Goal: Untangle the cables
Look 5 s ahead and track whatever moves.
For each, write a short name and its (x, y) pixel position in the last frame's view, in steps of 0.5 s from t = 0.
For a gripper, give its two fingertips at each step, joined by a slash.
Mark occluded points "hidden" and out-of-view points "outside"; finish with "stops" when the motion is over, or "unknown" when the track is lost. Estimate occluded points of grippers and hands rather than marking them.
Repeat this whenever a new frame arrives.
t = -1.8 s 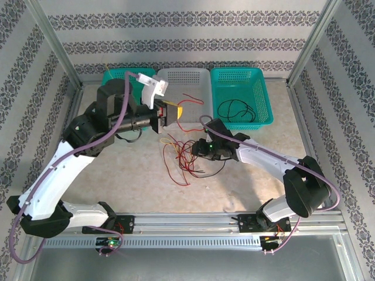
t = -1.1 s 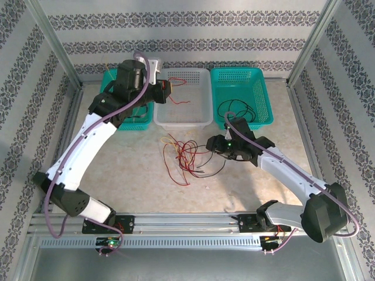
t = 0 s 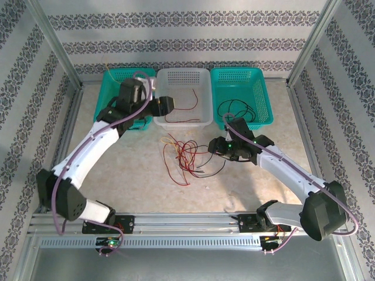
red cable: (187, 157) (187, 157) (187, 157) (188, 157) (188, 157) (192, 152) (195, 145) (195, 138) (196, 134) (197, 130) (199, 128)
red cable: (185, 157) (185, 157) (185, 157) (185, 157) (185, 157) (187, 159) (190, 163) stops
yellow cable: (173, 148) (173, 148) (173, 148) (173, 148) (173, 148) (175, 148) (178, 149) (180, 152) stops
robot's left gripper: (160, 103)/(173, 103) (155, 141)/(164, 140) (162, 146)/(170, 145) (163, 146)/(171, 145) (164, 146)/(172, 145) (167, 147)/(176, 147) (177, 130)/(186, 133) (185, 128)/(195, 134) (194, 120)/(202, 126) (198, 119)/(198, 119) (198, 116)/(202, 119)
robot's right gripper: (210, 149)/(219, 153) (209, 150)/(218, 152) (215, 144)/(221, 148) (209, 147)/(216, 151) (207, 148)/(210, 150) (203, 141)/(204, 141) (202, 115)/(202, 115) (202, 107)/(202, 107) (201, 104)/(202, 104) (202, 103)/(203, 103) (204, 103)/(205, 103)

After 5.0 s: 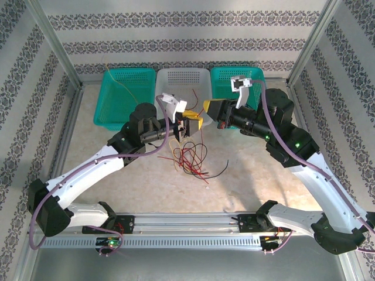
red cable: (199, 128) (197, 110) (194, 93) (181, 83) (182, 91) (188, 97) stops
red cable: (184, 162) (184, 162) (184, 162) (184, 162) (184, 162) (184, 162) (184, 162) (184, 162) (184, 155) (184, 142) (190, 128)
red cable: (190, 164) (190, 164) (190, 164) (190, 164) (190, 164) (190, 164) (190, 164) (190, 164) (188, 166) (184, 170) (182, 172)
black cable: (200, 165) (200, 165) (200, 165) (200, 165) (200, 165) (200, 165) (200, 165) (200, 165) (198, 166) (195, 168) (193, 169)
yellow cable: (180, 153) (180, 153) (180, 153) (180, 153) (180, 153) (180, 153) (180, 153) (180, 153) (178, 155) (176, 158) (174, 160)
robot's left gripper: (198, 116)/(202, 120) (203, 112)/(203, 112) (193, 71)/(193, 71) (180, 59)/(180, 59) (172, 69)/(187, 72) (157, 103)/(170, 105) (164, 149)/(172, 149) (176, 150)/(185, 150) (175, 151)/(186, 152) (176, 152)/(185, 153) (175, 157)/(183, 158)
robot's right gripper: (204, 103)/(205, 103) (206, 102)/(207, 102) (230, 102)/(242, 108) (228, 113)/(239, 119) (223, 116)/(233, 122) (215, 126)/(226, 131) (200, 150)/(211, 153) (198, 163)/(206, 165) (194, 166)/(195, 166) (189, 146)/(189, 146) (205, 113)/(205, 113)

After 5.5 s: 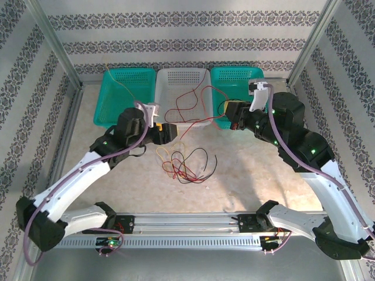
red cable: (207, 112) (206, 113) (205, 113) (204, 114) (202, 115) (200, 116) (192, 110) (185, 105) (182, 102) stops
robot's left gripper: (164, 127)/(177, 129) (174, 122)/(185, 127) (193, 129)/(199, 134) (204, 138)/(204, 138) (212, 146)/(212, 146) (200, 106)/(200, 106) (189, 69)/(193, 69) (176, 93)/(192, 94) (151, 117)/(168, 118) (150, 147)/(165, 146) (153, 154)/(167, 153)
robot's right gripper: (226, 104)/(226, 104) (224, 107)/(224, 107) (221, 107)/(221, 107) (227, 103)/(227, 103) (223, 103)/(224, 103) (228, 100)/(238, 104) (239, 106)/(250, 111) (235, 124)/(245, 128) (209, 152)/(219, 153) (203, 161)/(213, 163) (200, 159)/(209, 160)

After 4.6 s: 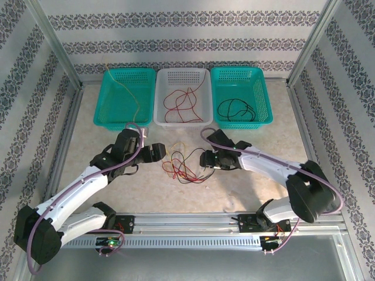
red cable: (181, 172) (181, 172) (181, 172) (181, 172) (184, 171) (187, 171) stops
black cable: (195, 163) (195, 163) (195, 163) (195, 163) (196, 150) (196, 137) (197, 124) (198, 124) (197, 123) (225, 89) (237, 94)
robot's left gripper: (150, 151)/(164, 149) (154, 154)/(168, 153) (153, 158)/(166, 156) (153, 156)/(166, 155) (157, 150)/(169, 150) (171, 140)/(181, 141) (185, 143)/(193, 146) (191, 143)/(193, 144) (195, 142)/(195, 142) (175, 141)/(186, 147) (158, 139)/(173, 143)
robot's right gripper: (203, 162)/(213, 164) (199, 160)/(208, 161) (183, 156)/(192, 157) (184, 153)/(192, 155) (187, 152)/(188, 152) (192, 134)/(192, 134) (194, 116)/(194, 116) (193, 111)/(194, 111) (187, 113)/(187, 113) (220, 78)/(221, 78) (244, 67)/(246, 69)

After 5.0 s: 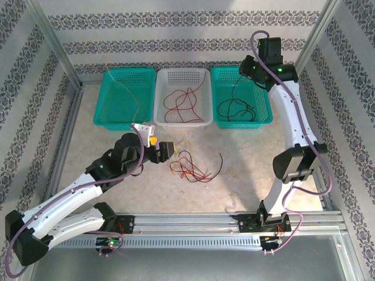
red cable: (190, 171) (190, 171) (190, 171) (190, 171) (190, 171) (190, 171) (190, 171) (191, 170) (185, 168) (175, 161) (174, 150)
black cable: (237, 94) (235, 108) stops
black cable: (199, 168) (199, 168) (199, 168) (199, 168) (199, 168) (199, 168) (199, 168) (201, 167) (194, 170) (181, 173) (176, 171)
yellow cable: (179, 155) (179, 155) (179, 155) (179, 155) (179, 155) (179, 155) (179, 155) (181, 152) (178, 146) (174, 136) (176, 125)
robot's left gripper: (158, 139)/(173, 143) (155, 145)/(170, 146) (158, 150)/(168, 150) (159, 148)/(167, 144) (161, 152)/(164, 150) (164, 153)/(170, 150) (169, 151)/(173, 148) (174, 147)/(174, 147) (169, 129)/(169, 129) (167, 122)/(167, 122) (166, 112)/(166, 112)
robot's right gripper: (244, 67)/(247, 69) (236, 77)/(244, 81) (210, 141)/(219, 142) (193, 146)/(202, 147) (194, 144)/(202, 145) (194, 141)/(203, 143) (195, 141)/(203, 142) (195, 140)/(203, 142) (199, 135)/(208, 137) (184, 134)/(195, 136) (170, 155)/(185, 153)

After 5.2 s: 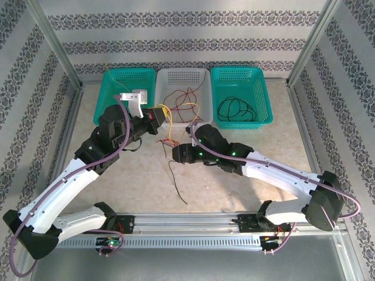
red cable: (174, 146) (195, 146) (209, 152) (216, 156) (212, 163) stops
black cable: (175, 170) (185, 165) (191, 166) stops
yellow cable: (177, 120) (170, 121) (156, 121) (144, 115) (147, 120) (148, 122) (144, 112) (134, 98) (124, 83) (122, 87) (127, 103)
robot's left gripper: (165, 109)/(165, 109) (152, 109)/(152, 109) (142, 105)/(142, 105) (126, 93)/(126, 93) (133, 96)/(133, 96) (137, 97)/(137, 97) (130, 91)/(130, 91) (123, 85)/(123, 85) (103, 68)/(103, 68) (99, 72)/(110, 63) (103, 94)/(117, 84)
robot's right gripper: (173, 153)/(182, 152) (199, 153)/(200, 153) (207, 156)/(210, 157) (211, 159)/(217, 162) (207, 131)/(221, 136) (170, 132)/(181, 137) (188, 118)/(200, 125) (201, 123)/(213, 130) (201, 124)/(213, 131) (204, 126)/(216, 133) (203, 127)/(215, 133)

